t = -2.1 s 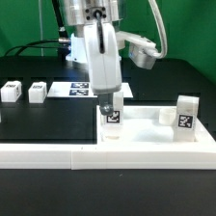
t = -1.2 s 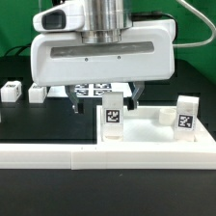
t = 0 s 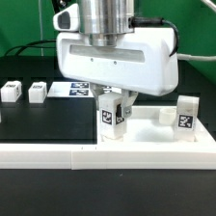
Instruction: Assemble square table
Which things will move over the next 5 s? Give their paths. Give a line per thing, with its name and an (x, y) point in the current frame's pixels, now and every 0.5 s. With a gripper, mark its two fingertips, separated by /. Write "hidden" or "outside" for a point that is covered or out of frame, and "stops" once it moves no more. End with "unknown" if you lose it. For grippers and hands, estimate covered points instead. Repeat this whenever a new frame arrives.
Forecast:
gripper: (107, 112)/(121, 115) (118, 111)/(117, 118) (122, 113)/(116, 120) (112, 109)/(125, 120) (99, 114)/(133, 120) (106, 116)/(119, 120) (111, 115)/(110, 122) (112, 116)/(111, 124) (105, 115)/(128, 125) (96, 117)/(136, 119) (107, 117)/(123, 119)

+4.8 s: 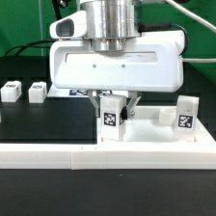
gripper: (103, 117)/(127, 119) (109, 117)/(122, 120) (116, 118)/(115, 126) (118, 117)/(113, 127) (116, 104)/(127, 118) (98, 110)/(133, 116) (97, 114)/(136, 117) (108, 114)/(123, 118) (112, 114)/(119, 119) (117, 114)/(114, 120) (119, 114)/(111, 120)

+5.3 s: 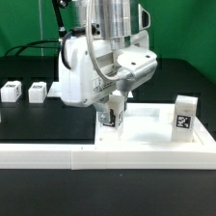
gripper: (118, 113)/(108, 120) (122, 111)/(102, 124) (125, 107)/(106, 120) (125, 105)/(107, 119) (125, 106)/(107, 119) (124, 104)/(110, 117) (113, 87)/(121, 95) (96, 88)/(128, 91) (76, 88)/(116, 87) (94, 91)/(134, 87) (89, 95)/(129, 92)

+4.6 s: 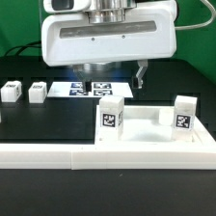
white table leg with tags: (111, 120) (111, 120) (111, 120) (111, 120) (111, 120) (111, 120) (112, 119) (114, 116) (125, 112) (144, 106) (143, 100)
white table leg with tags: (184, 120) (184, 120) (184, 120) (184, 120) (184, 120) (184, 120) (183, 119) (177, 110) (168, 100) (157, 92) (129, 89)
white square tabletop: (145, 129) (145, 129) (145, 129) (145, 129) (145, 129) (145, 129) (143, 128) (133, 124) (124, 120) (119, 118) (108, 119)
gripper: (92, 91)/(132, 88) (87, 102)/(125, 101) (83, 126)/(119, 127) (89, 127)/(111, 128) (96, 127)/(99, 127) (96, 127)/(99, 127) (95, 127)/(99, 127) (85, 128)/(88, 127) (83, 129)/(86, 128) (93, 130)/(94, 129) (98, 132)/(97, 130)

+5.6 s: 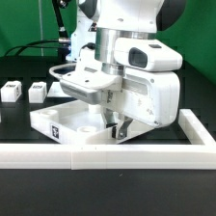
white table leg with tags: (142, 94) (133, 92) (135, 90) (135, 93) (147, 94) (161, 95) (160, 96) stops
white table leg with tags: (96, 84) (84, 80) (79, 81) (76, 90) (88, 91) (103, 90) (101, 95) stops
white square tabletop: (94, 120) (87, 117) (96, 119) (105, 124) (120, 125) (136, 125) (133, 128) (133, 128) (132, 128) (130, 128) (130, 128)
gripper: (114, 137)/(111, 135) (132, 133)/(129, 132) (145, 131)/(141, 130) (148, 132)/(144, 131) (169, 135)/(165, 135) (181, 135)/(177, 134) (180, 136)/(164, 134) (180, 137)/(143, 130) (179, 137)/(142, 130) (148, 83)/(109, 70) (105, 73)/(74, 58)

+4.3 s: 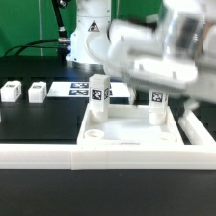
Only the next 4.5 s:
gripper: (172, 107)/(133, 97) (103, 73)/(69, 58) (97, 73)/(73, 57) (47, 70)/(51, 55) (42, 69)/(59, 57) (7, 71)/(40, 66) (11, 73)/(44, 71) (29, 81)/(59, 79) (28, 80)/(57, 77) (27, 83)/(56, 79)

